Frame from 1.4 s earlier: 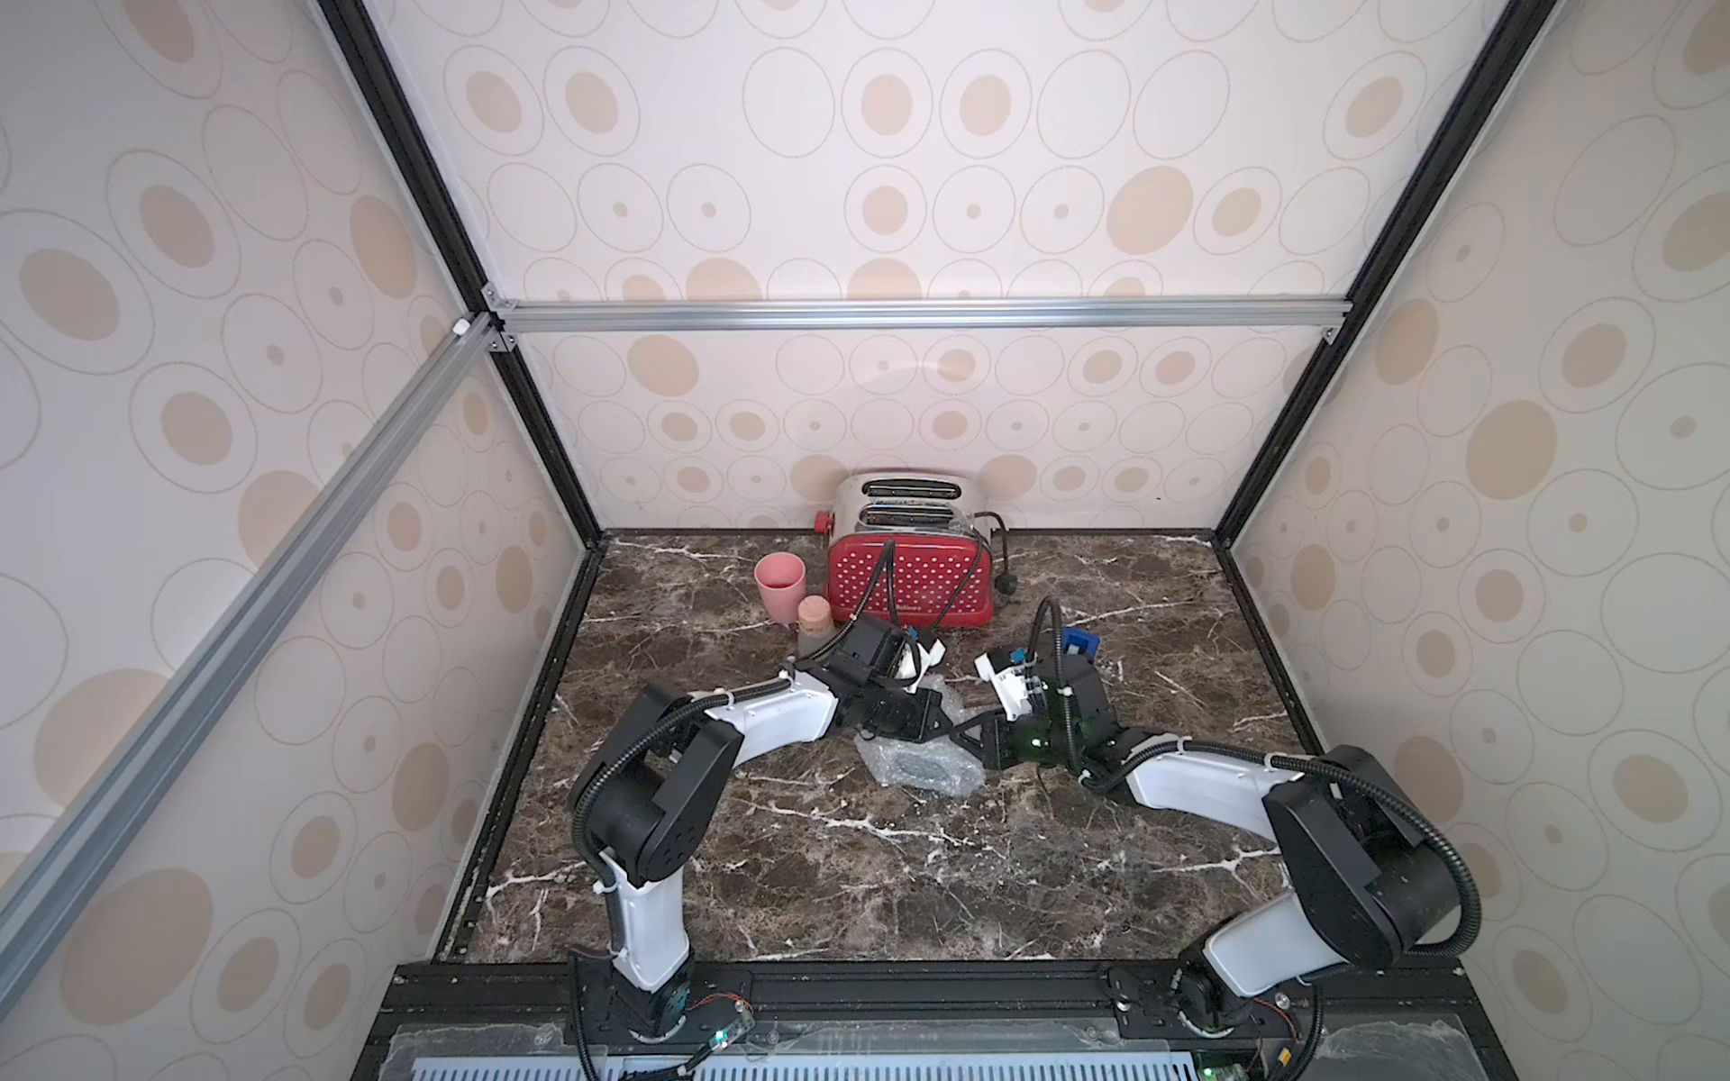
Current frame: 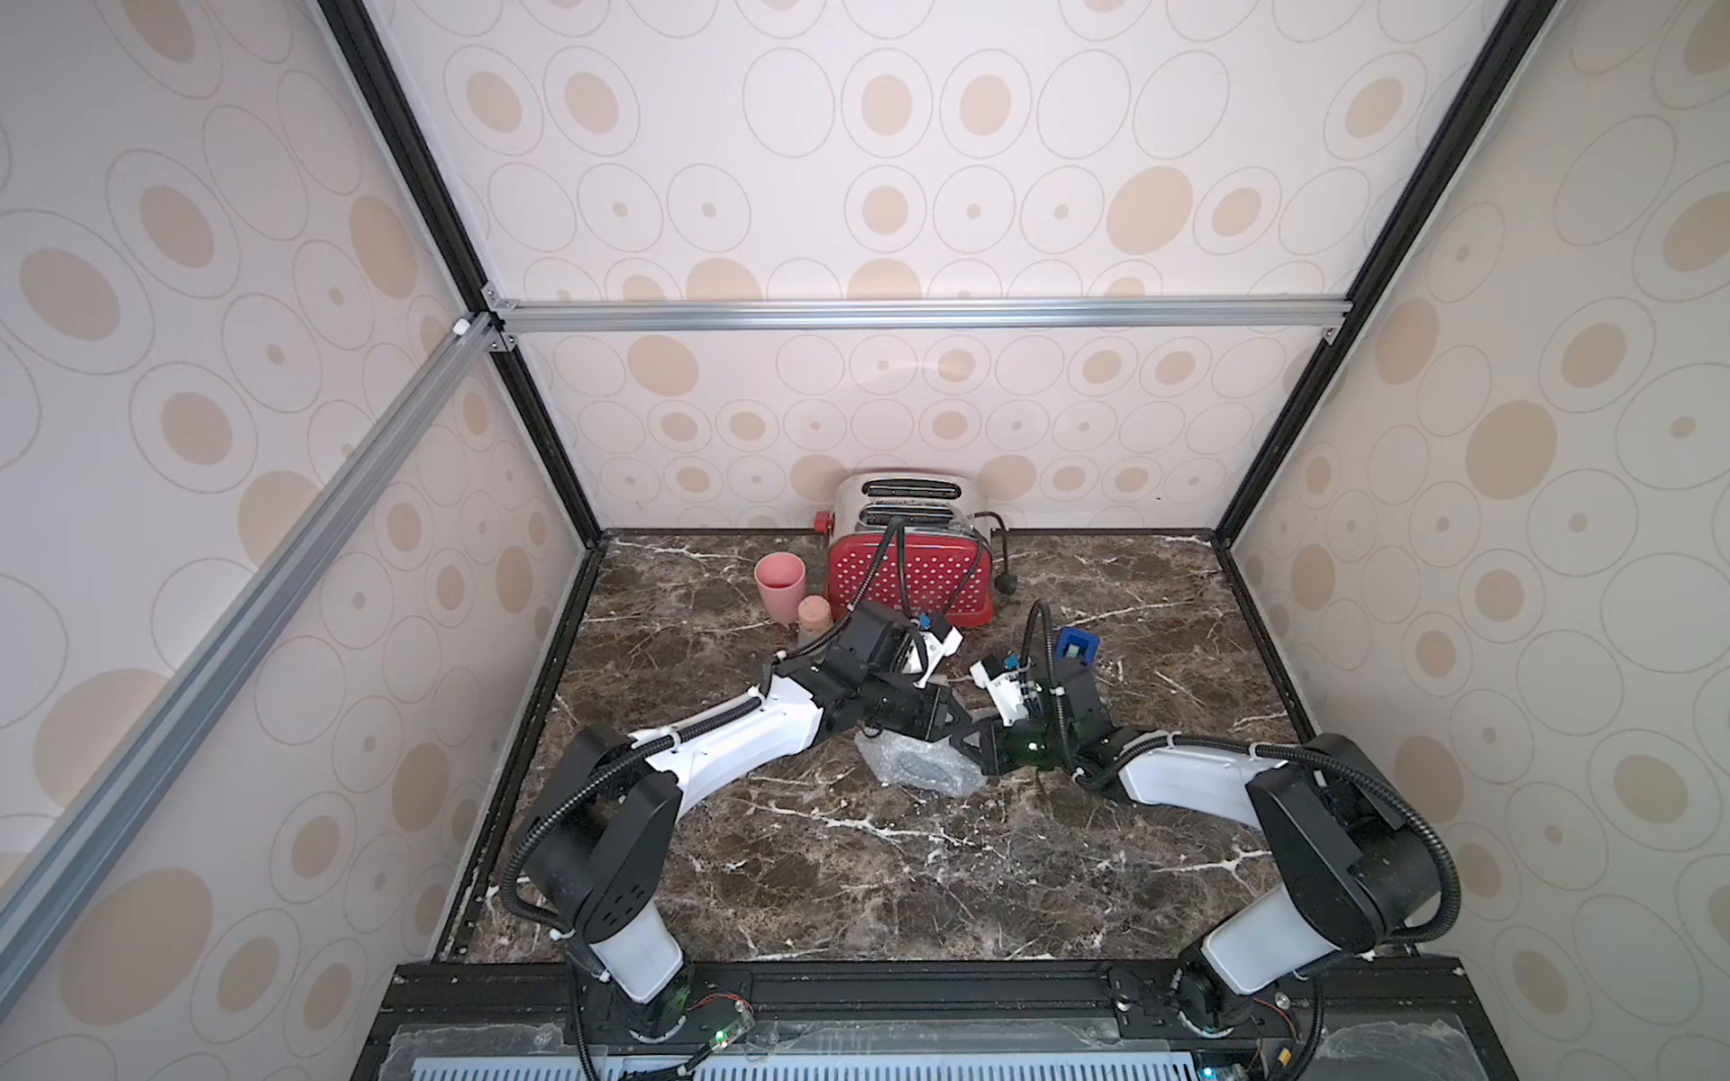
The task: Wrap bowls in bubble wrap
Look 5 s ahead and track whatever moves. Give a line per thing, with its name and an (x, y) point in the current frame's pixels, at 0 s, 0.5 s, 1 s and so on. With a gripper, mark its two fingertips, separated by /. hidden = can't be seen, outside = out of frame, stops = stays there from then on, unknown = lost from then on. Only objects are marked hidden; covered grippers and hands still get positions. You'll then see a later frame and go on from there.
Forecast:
robot's left gripper: (963, 721)/(968, 722) (962, 740)/(963, 740) (959, 749)/(960, 750) (949, 761)/(951, 761) (947, 762)/(948, 763) (946, 762)/(947, 762) (945, 763)/(947, 763) (945, 763)/(947, 763) (945, 763)/(947, 763) (943, 760)/(945, 760) (858, 657)/(912, 675)
robot's right gripper: (952, 739)/(953, 739) (952, 741)/(953, 741) (952, 742)/(954, 741) (952, 741)/(953, 740) (950, 742)/(954, 740) (949, 736)/(961, 731) (955, 726)/(973, 721) (962, 726)/(962, 726) (959, 734)/(959, 734) (973, 716)/(973, 716) (1023, 668)/(1062, 661)

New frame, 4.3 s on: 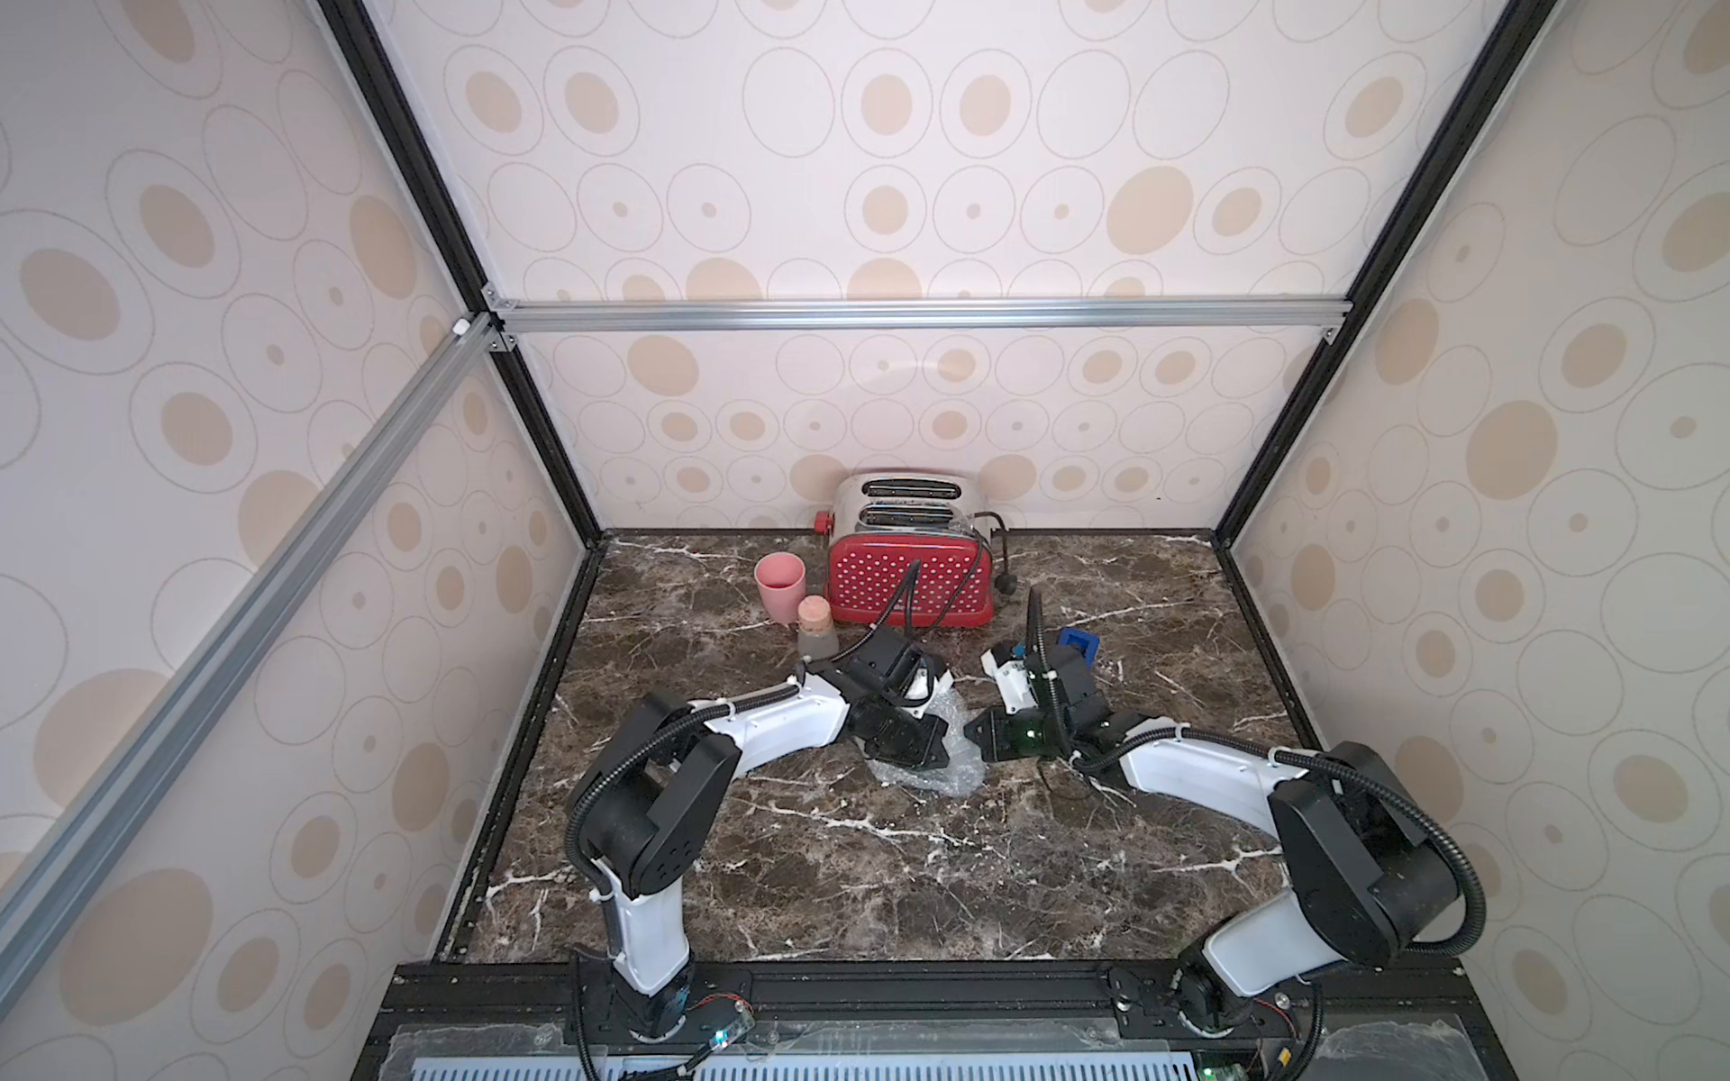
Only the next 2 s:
robot's left gripper: (945, 763)/(946, 763) (926, 713)/(954, 723) (688, 687)/(766, 686) (622, 714)/(693, 706) (635, 680)/(703, 674)
robot's right gripper: (967, 727)/(967, 727) (989, 688)/(1009, 683) (1098, 679)/(1158, 683) (1149, 695)/(1208, 708) (1146, 673)/(1197, 684)

